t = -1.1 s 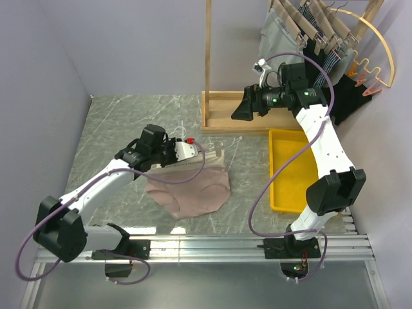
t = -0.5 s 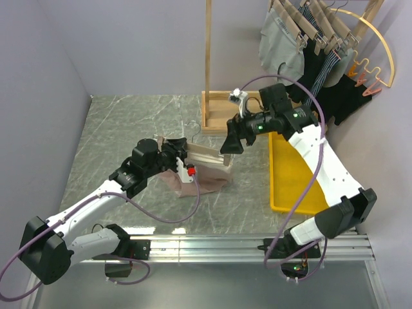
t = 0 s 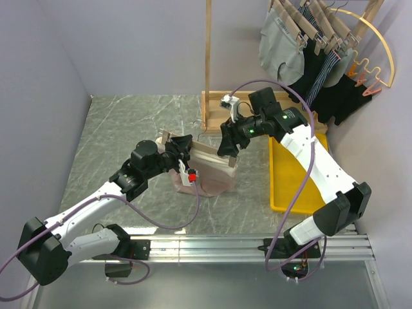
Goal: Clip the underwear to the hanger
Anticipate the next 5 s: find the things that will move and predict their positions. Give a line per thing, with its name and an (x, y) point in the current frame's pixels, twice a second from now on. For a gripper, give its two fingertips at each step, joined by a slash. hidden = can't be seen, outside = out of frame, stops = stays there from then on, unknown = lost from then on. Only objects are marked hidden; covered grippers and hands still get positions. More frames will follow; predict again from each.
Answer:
pink underwear with cream waistband: (202, 170) (204, 172) (221, 148) (250, 112) (255, 74) (259, 46) (260, 35) (259, 30) (259, 29) (260, 47) (264, 47)
wooden clip hanger: (198, 146) (200, 147) (225, 126) (254, 96) (266, 56) (275, 31) (279, 23) (279, 19) (278, 18) (274, 25) (277, 24)
robot's left gripper: (192, 137)/(192, 143) (193, 138)/(193, 144) (186, 115)/(193, 137) (169, 99)/(189, 118) (173, 119)/(191, 135) (169, 123)/(188, 137) (165, 125)/(184, 139) (162, 124)/(181, 137) (161, 124)/(180, 136) (161, 123)/(180, 135) (160, 122)/(178, 132)
robot's right gripper: (218, 154)/(224, 146) (215, 154)/(215, 153) (225, 139)/(226, 138) (264, 107)/(265, 106) (274, 63)/(276, 62) (281, 37)/(282, 37) (277, 31)/(279, 31) (277, 27)/(279, 27) (276, 26)/(278, 26) (273, 23)/(293, 20) (286, 39)/(316, 34)

